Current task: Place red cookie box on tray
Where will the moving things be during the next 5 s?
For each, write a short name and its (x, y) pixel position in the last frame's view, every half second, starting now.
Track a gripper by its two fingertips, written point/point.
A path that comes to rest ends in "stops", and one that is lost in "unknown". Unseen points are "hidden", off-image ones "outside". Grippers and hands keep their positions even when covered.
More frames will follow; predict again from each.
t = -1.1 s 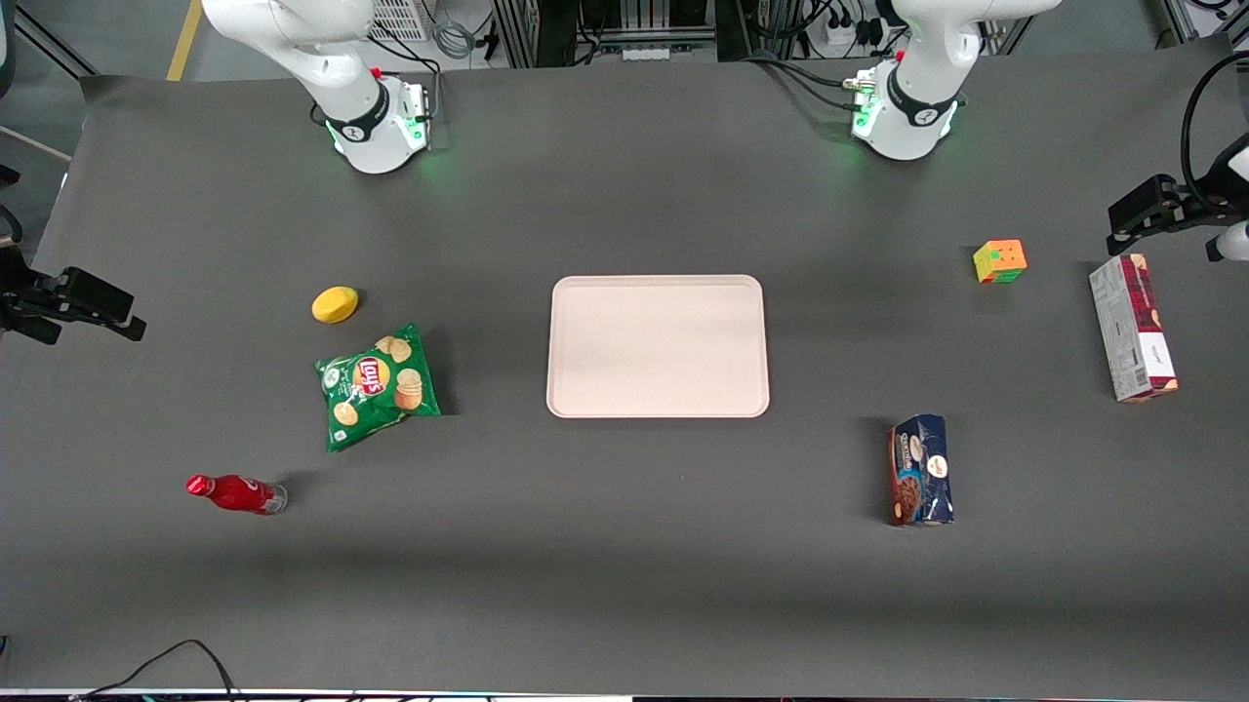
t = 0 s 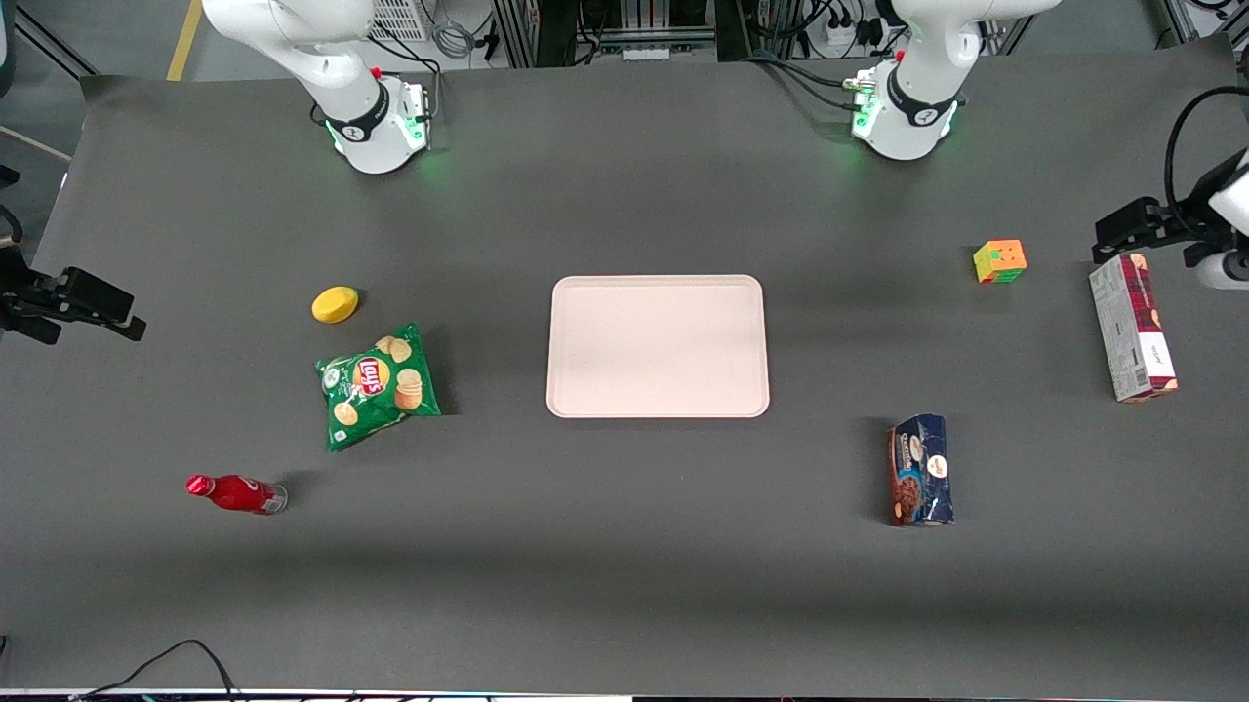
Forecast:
red cookie box: (1132, 328) (1132, 328) (1132, 328) (1132, 328) (1132, 328) (1136, 332) (1143, 342) (1112, 351) (1007, 352) (873, 350) (770, 350)
gripper: (1098, 256)/(1183, 258) (1145, 267)/(1222, 261) (1155, 285)/(1224, 287) (1130, 296)/(1191, 299) (1101, 312)/(1155, 314) (1114, 317)/(1135, 317) (1127, 327)/(1140, 327) (1117, 346)/(1132, 348) (968, 328)/(984, 328) (826, 323)/(841, 322) (751, 343)/(764, 343)

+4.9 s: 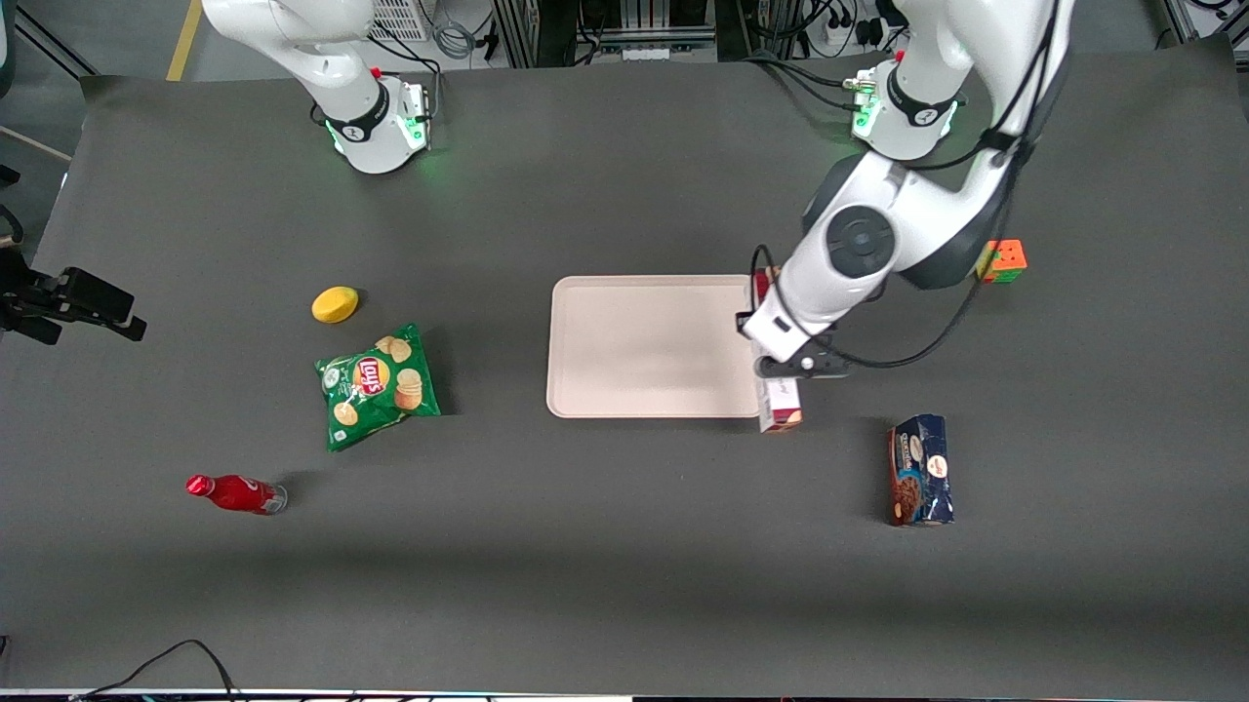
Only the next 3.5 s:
red cookie box: (775, 349) (756, 352) (747, 345) stops
gripper: (762, 338)/(776, 337) (748, 346)/(761, 346) (733, 334)/(746, 334) (732, 331)/(746, 331) (716, 329)/(761, 330) (740, 347)/(795, 345) (912, 367)/(977, 360) (1087, 307)/(1165, 305)

